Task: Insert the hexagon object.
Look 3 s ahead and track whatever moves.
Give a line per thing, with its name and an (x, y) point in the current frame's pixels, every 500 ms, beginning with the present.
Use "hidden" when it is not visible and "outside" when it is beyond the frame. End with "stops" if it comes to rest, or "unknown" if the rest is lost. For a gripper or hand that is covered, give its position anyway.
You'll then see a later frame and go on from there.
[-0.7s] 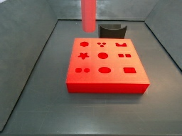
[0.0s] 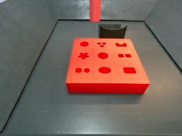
red hexagonal peg: (95, 3) (93, 5) (92, 9) (90, 14) (88, 17) (86, 19) (84, 22)

